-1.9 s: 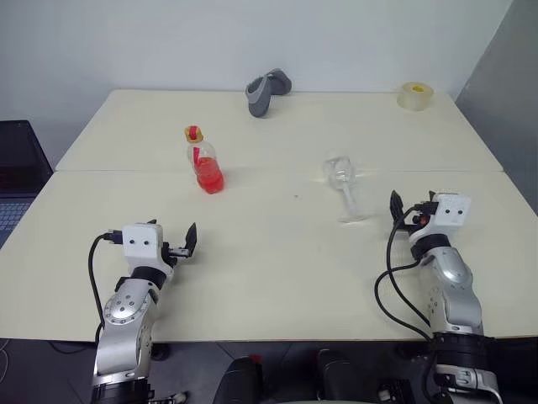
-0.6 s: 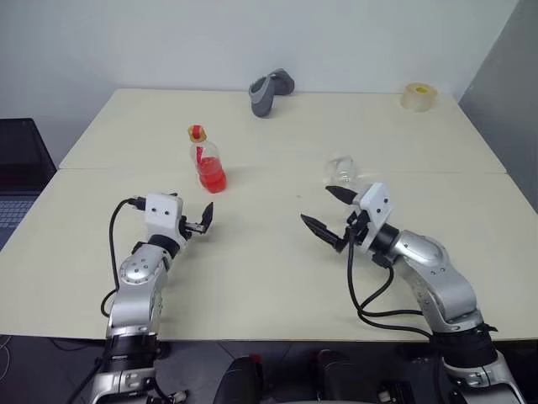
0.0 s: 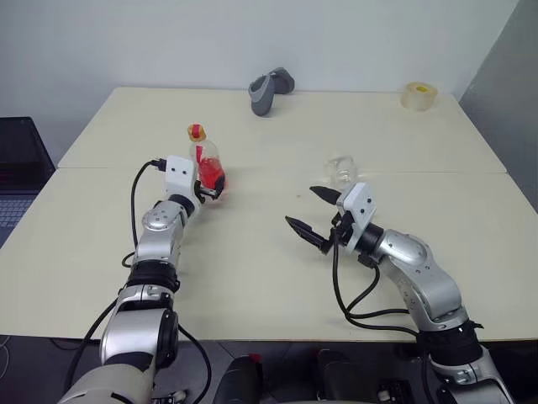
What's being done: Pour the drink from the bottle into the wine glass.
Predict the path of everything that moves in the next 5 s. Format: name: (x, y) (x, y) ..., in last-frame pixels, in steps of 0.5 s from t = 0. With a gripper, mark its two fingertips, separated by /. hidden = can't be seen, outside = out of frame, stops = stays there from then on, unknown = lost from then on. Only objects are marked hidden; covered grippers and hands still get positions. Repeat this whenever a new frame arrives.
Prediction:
plastic bottle of red drink: (207, 160) (207, 160) (208, 161) (227, 180) (246, 199) (264, 216) (265, 214) stops
yellow bottle cap with red tape: (196, 132) (196, 132) (198, 134) (218, 153) (238, 172) (257, 189) (258, 186) (259, 182) (261, 182) (264, 189) (263, 186)
left gripper: (189, 171)/(224, 174) (194, 166)/(229, 169) (198, 167)/(220, 170) (218, 183)/(239, 191) (238, 200)/(259, 212) (257, 215)/(276, 230) (258, 212)/(279, 231) (258, 208)/(281, 232) (260, 206)/(285, 231) (263, 208)/(286, 233) (264, 211)/(285, 228)
right gripper: (285, 216)/(309, 188) (282, 216)/(308, 188) (280, 214)/(305, 186) (282, 222)/(306, 191) (285, 230)/(306, 197) (288, 237)/(308, 201) (287, 237)/(307, 202) (286, 238)/(307, 203) (286, 240)/(306, 205) (287, 245)/(305, 209) (287, 246)/(305, 210)

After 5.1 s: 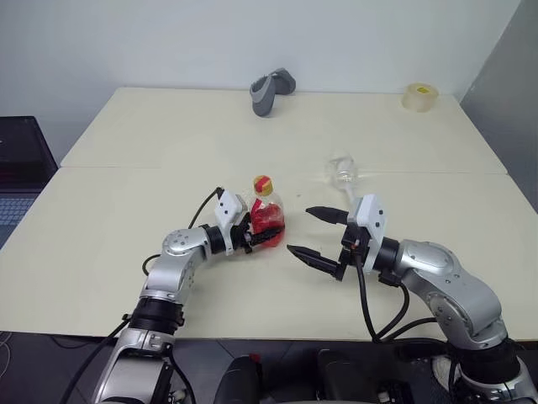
plastic bottle of red drink: (267, 213) (265, 215) (270, 223) (272, 226) (279, 237) (293, 233) (295, 219) (297, 216) (299, 223) (302, 228) (302, 218)
yellow bottle cap with red tape: (263, 185) (262, 188) (271, 197) (275, 201) (282, 213) (297, 212) (297, 196) (299, 193) (303, 201) (307, 207) (305, 197)
left gripper: (264, 211)/(285, 226) (262, 214)/(282, 230) (268, 222)/(283, 236) (272, 226)/(286, 240) (282, 236)/(293, 247) (294, 231)/(306, 244) (295, 217)/(308, 230) (297, 215)/(310, 227) (299, 221)/(312, 233) (303, 225)/(316, 237) (303, 215)/(316, 227)
right gripper: (287, 246)/(305, 210) (284, 231)/(304, 194) (267, 222)/(288, 188) (261, 205)/(272, 189) (274, 220)/(276, 202) (289, 230)/(291, 200) (284, 207)/(308, 176) (281, 196)/(305, 176) (289, 204)/(298, 190) (294, 211)/(304, 188) (290, 197)/(317, 165)

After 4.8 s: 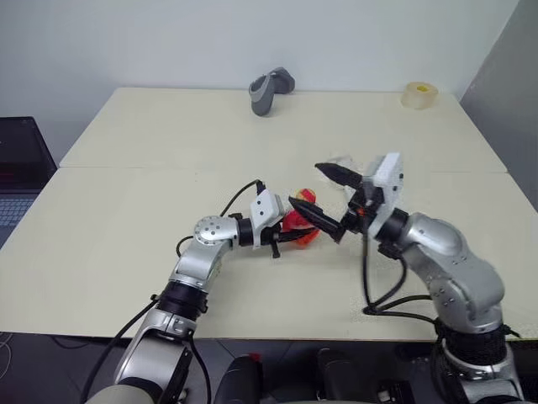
yellow bottle cap with red tape: (306, 199) (305, 194) (304, 189) (303, 185) (301, 188) (305, 190) stops
right gripper: (288, 197)/(314, 165) (293, 198)/(321, 165) (299, 199)/(328, 164) (295, 197)/(326, 163) (285, 191)/(315, 159) (294, 191)/(322, 158) (308, 197)/(336, 165) (307, 198)/(333, 167) (294, 194)/(321, 163) (296, 198)/(323, 168) (293, 193)/(307, 176)

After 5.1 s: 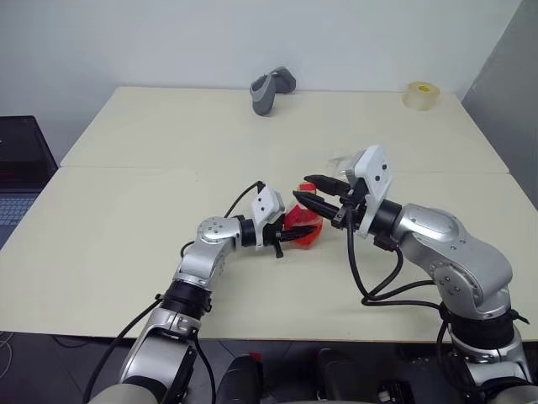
plastic bottle of red drink: (303, 215) (303, 215) (303, 215) (303, 215) (303, 215) (266, 187) (219, 177) (189, 168) stops
yellow bottle cap with red tape: (307, 192) (306, 189) (334, 209) (363, 229) (386, 245) (386, 245) hidden hidden (386, 245) stops
left gripper: (303, 214)/(317, 226) (303, 214)/(316, 226) (303, 213)/(316, 226) (303, 213)/(317, 225) (303, 212)/(318, 225) (261, 184)/(278, 193) (212, 176)/(230, 181) (175, 172)/(202, 175) (162, 188)/(196, 192) (180, 190)/(215, 200) (215, 184)/(246, 200)
right gripper: (293, 192)/(303, 178) (293, 189)/(303, 176) (320, 213)/(334, 199) (348, 236)/(366, 222) (369, 263)/(393, 243) (338, 238)/(356, 206) (286, 235)/(301, 199) (260, 229)/(274, 193) (285, 211)/(305, 179) (312, 192)/(334, 170) (325, 196)/(341, 180)

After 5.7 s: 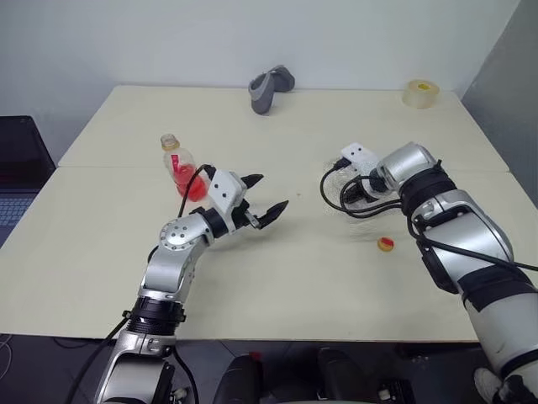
clear wine glass: (346, 187) (321, 171) (297, 156) (291, 173) (297, 183) (306, 195) (318, 206) (319, 207) (318, 206) (312, 201) (265, 190)
left gripper: (264, 176)/(289, 200) (257, 179)/(282, 202) (245, 180)/(270, 202) (245, 179)/(268, 203) (248, 184)/(270, 209) (250, 192)/(270, 219) (259, 206)/(274, 238) (261, 206)/(276, 241) (261, 206)/(275, 240) (257, 209)/(273, 242) (240, 207)/(259, 239)
right gripper: (343, 200)/(351, 193) (322, 184)/(330, 179) (291, 171)/(301, 169) (283, 184)/(297, 183) (289, 194)/(303, 194) (295, 206)/(310, 206) (300, 220)/(316, 217) (293, 242)/(318, 222) (294, 230)/(320, 217) (295, 215)/(308, 215) (255, 206)/(267, 205)

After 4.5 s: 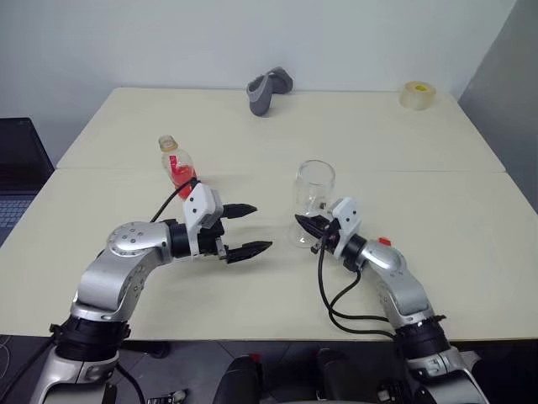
clear wine glass: (312, 201) (265, 190) stops
left gripper: (257, 209)/(273, 242) (240, 207)/(259, 239) (232, 198)/(254, 227) (221, 198)/(247, 229) (205, 201)/(234, 228) (198, 190)/(230, 215) (168, 179)/(207, 194) (162, 182)/(200, 189) (168, 177)/(205, 182) (175, 172)/(208, 176) (183, 172)/(203, 174)
right gripper: (295, 215)/(308, 215) (255, 206)/(267, 205) (256, 221)/(276, 204) (272, 238)/(291, 212) (288, 254)/(304, 223) (293, 257)/(310, 225) (291, 247)/(309, 212) (289, 241)/(308, 206) (288, 238)/(308, 203) stops

